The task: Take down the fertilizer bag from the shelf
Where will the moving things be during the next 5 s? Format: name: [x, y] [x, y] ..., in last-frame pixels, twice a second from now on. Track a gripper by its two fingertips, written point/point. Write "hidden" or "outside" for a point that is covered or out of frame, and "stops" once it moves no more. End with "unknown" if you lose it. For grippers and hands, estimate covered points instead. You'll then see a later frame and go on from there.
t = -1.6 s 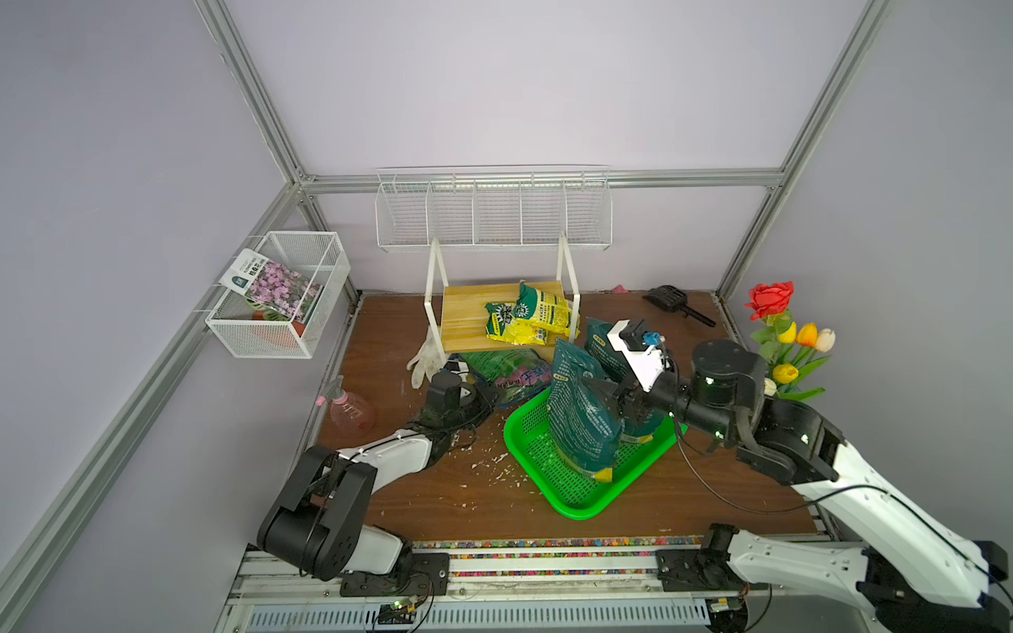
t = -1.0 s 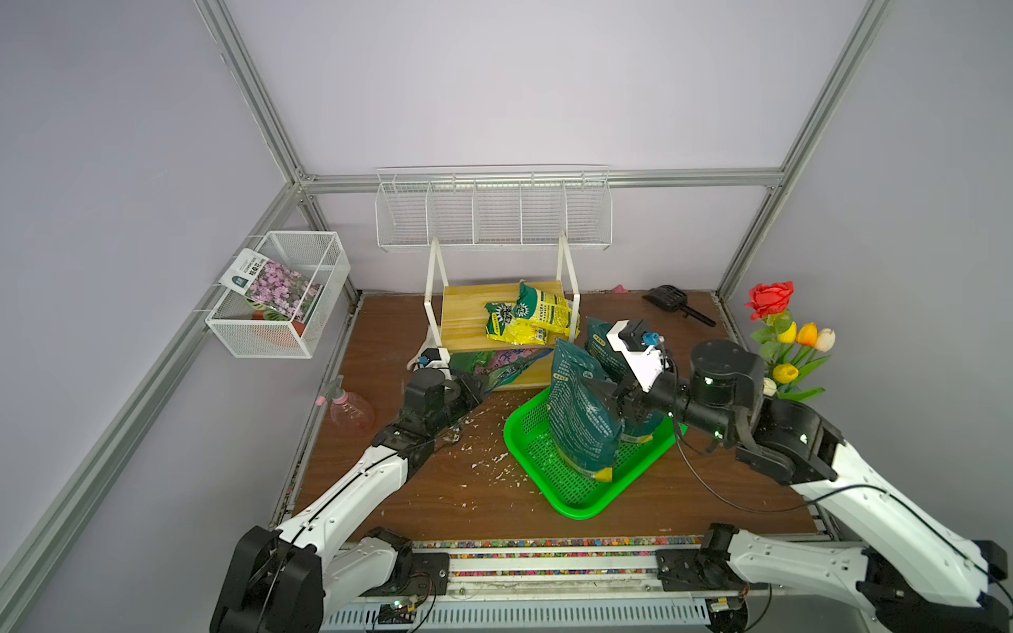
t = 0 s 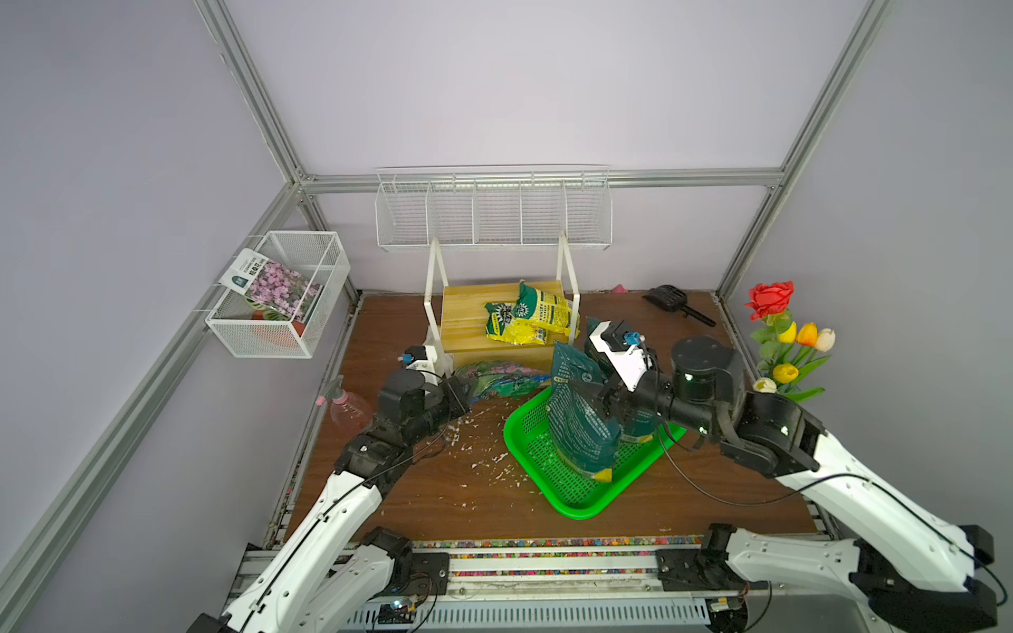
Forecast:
dark green printed fertilizer bag: [500, 381] [492, 383] [484, 384] [475, 394] [480, 386] [482, 386] [487, 385] [498, 389] [529, 406] [550, 430] [560, 445]
robot's left gripper: [473, 382]/[473, 382] [469, 366]/[469, 366] [463, 360]/[463, 360] [456, 357]/[456, 357] [456, 357]/[456, 357] [456, 357]/[456, 357] [456, 357]/[456, 357] [471, 348]/[471, 348] [505, 360]/[505, 360] [525, 381]/[525, 381] [543, 391]/[543, 391]
robot's right gripper: [570, 382]/[594, 352] [558, 379]/[582, 347] [508, 414]/[527, 375] [507, 396]/[525, 356] [512, 367]/[529, 330] [508, 382]/[519, 353] [517, 378]/[517, 377] [528, 381]/[528, 381] [554, 399]/[554, 398] [575, 416]/[575, 415] [584, 421]/[584, 421]

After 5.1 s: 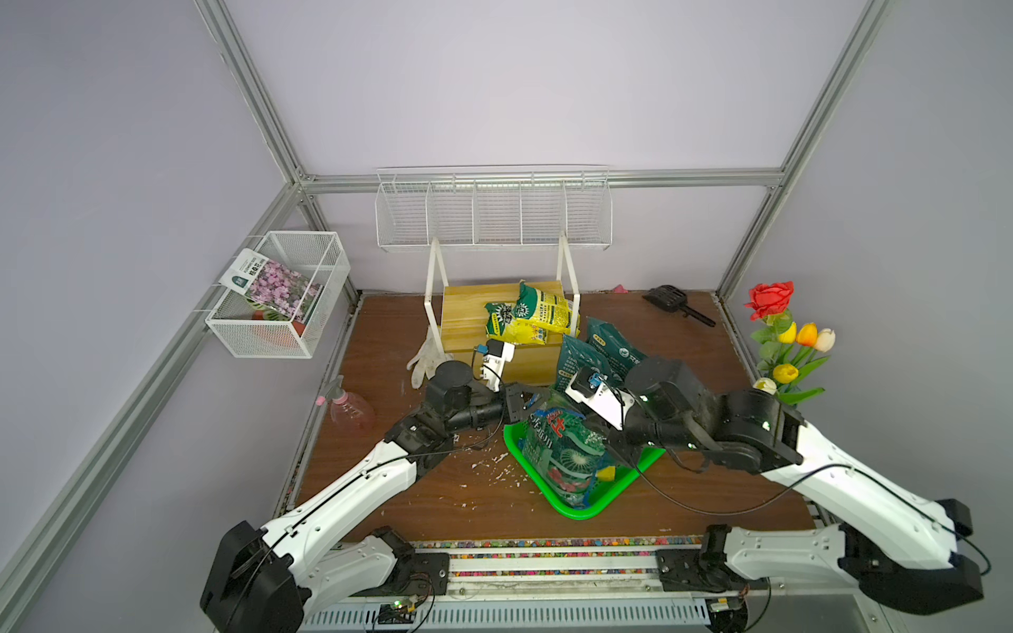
robot's left gripper: [545, 393]/[545, 393] [532, 412]/[532, 412] [514, 418]/[525, 416] [482, 371]/[503, 367] [464, 380]/[488, 374] [453, 384]/[480, 375] stops
robot's right gripper: [585, 424]/[585, 423] [564, 449]/[564, 449] [549, 460]/[551, 454] [538, 436]/[550, 409] [513, 334]/[530, 313] [510, 328]/[524, 307] [510, 330]/[522, 309] [517, 312]/[518, 311] [515, 308]/[516, 307] [529, 281]/[529, 280] [557, 286]/[557, 286]

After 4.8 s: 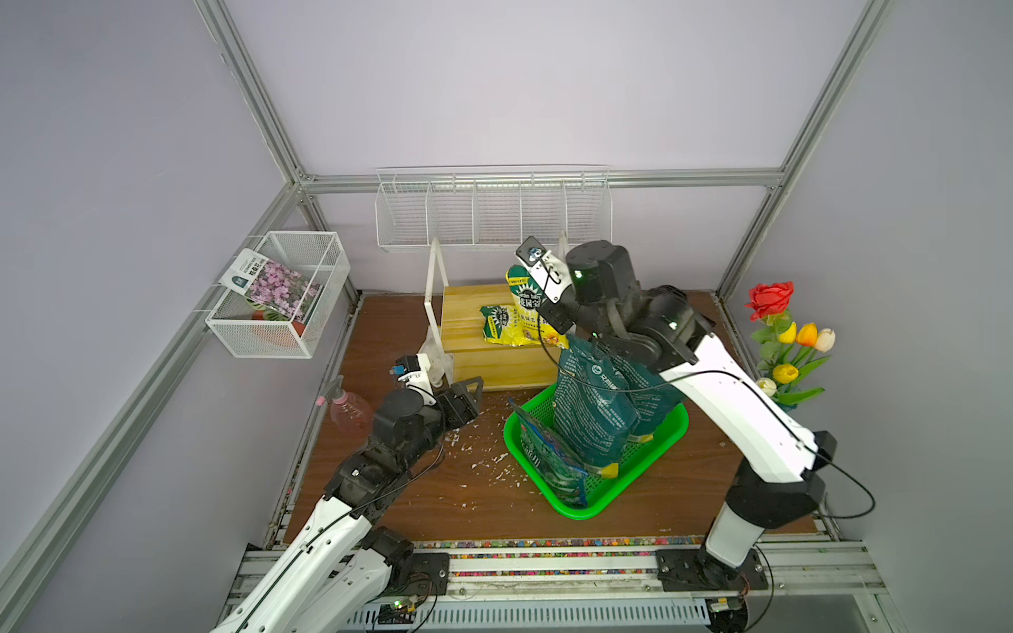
yellow and green fertilizer bag: [537, 304] [566, 353] [583, 405] [581, 434] [577, 447] [584, 451] [591, 454] stops
large teal soil bag: [592, 407] [592, 407] [592, 407] [592, 406] [592, 404] [601, 398] [609, 392] stops
large teal soil bag: [636, 378] [636, 378] [636, 378] [636, 378] [639, 376] [647, 369] [655, 360] stops
robot's right gripper: [544, 279]/[545, 278] [582, 322]/[583, 322] [597, 383]/[598, 383] [581, 421]/[582, 421] [564, 433]/[565, 433] [565, 435]/[566, 435] [587, 442]/[587, 442] [584, 442]/[590, 438] [576, 407]/[590, 398] [528, 363]/[547, 346] [493, 353]/[511, 333]

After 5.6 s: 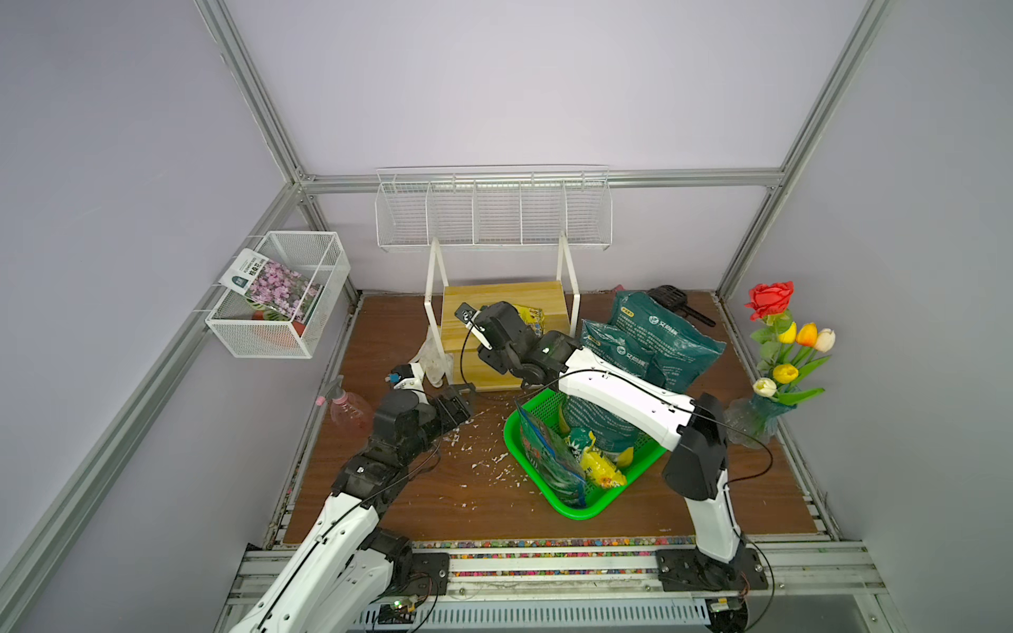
yellow and green fertilizer bag: [513, 324] [514, 323] hidden [527, 313] [590, 321] [602, 394] [575, 423] [567, 428] stops
robot's right gripper: [489, 341]/[502, 325] [496, 329]/[496, 328] [517, 301]/[518, 301] [534, 301]/[535, 301] [599, 311]/[600, 311] [613, 380]/[613, 380] [582, 409]/[582, 409] [562, 414]/[563, 413] [561, 432]/[561, 432] [553, 431]/[553, 431] [561, 415]/[571, 408]

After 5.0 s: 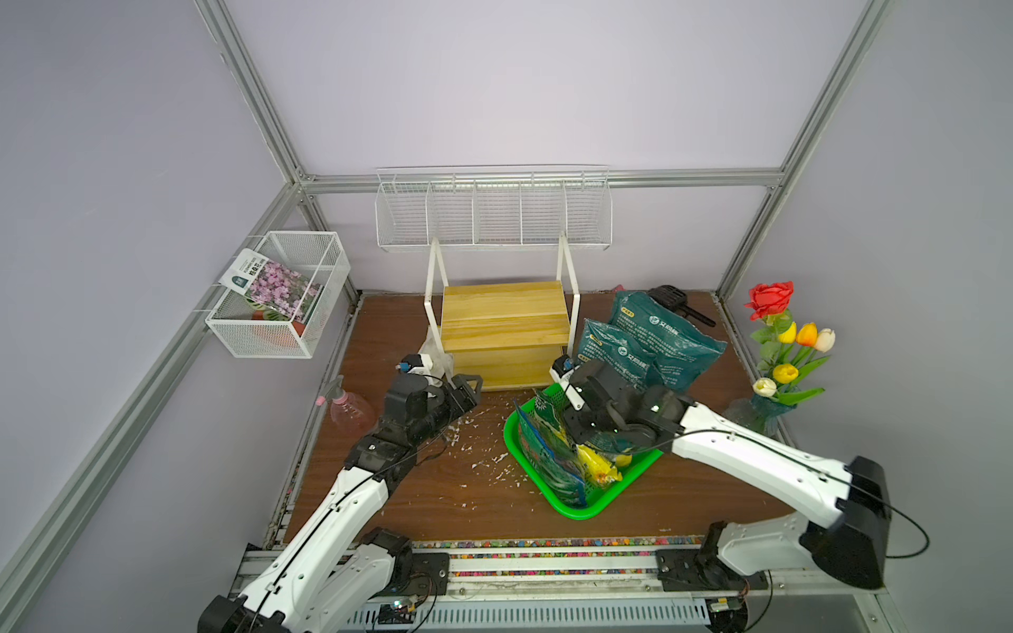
robot's left gripper: [457, 395]/[480, 380] [446, 394]/[472, 380] [425, 399]/[456, 387] [410, 404]/[443, 392] [407, 403]/[441, 391] [402, 404]/[437, 393] [371, 398]/[406, 382] [383, 384]/[419, 375] [386, 377]/[422, 372] [380, 378]/[420, 370] [377, 378]/[417, 370]
robot's right gripper: [561, 415]/[571, 408] [628, 379]/[639, 375] [660, 404]/[667, 403] [671, 406]/[681, 406] [678, 421]/[689, 422] [686, 397]/[700, 401] [688, 379]/[703, 383] [675, 363]/[694, 366] [663, 360]/[701, 364] stops

